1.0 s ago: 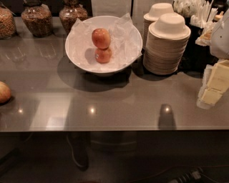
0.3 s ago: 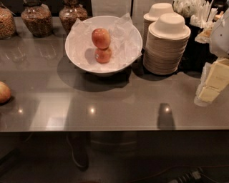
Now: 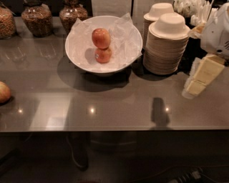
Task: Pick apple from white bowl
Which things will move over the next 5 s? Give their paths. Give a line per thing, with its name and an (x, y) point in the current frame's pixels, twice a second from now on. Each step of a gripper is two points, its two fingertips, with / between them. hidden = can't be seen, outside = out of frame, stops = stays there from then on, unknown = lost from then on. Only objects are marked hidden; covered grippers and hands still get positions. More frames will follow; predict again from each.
robot gripper: (186, 96)/(189, 35) (162, 80)/(169, 24) (147, 71)/(155, 19) (136, 65)/(144, 15) (125, 59)/(134, 12) (114, 59)/(125, 13) (106, 58)/(118, 14) (102, 57)/(114, 15) (99, 58)/(113, 18) (96, 55)/(109, 21) (94, 52)/(105, 24)

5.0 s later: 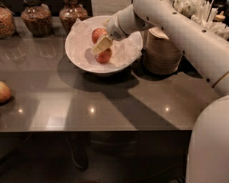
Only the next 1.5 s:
red apple: (101, 39) (101, 39) (101, 39) (103, 34)
robot gripper: (94, 52)/(105, 24) (94, 50)/(103, 26) (95, 49)/(102, 29) (98, 44)/(103, 23)

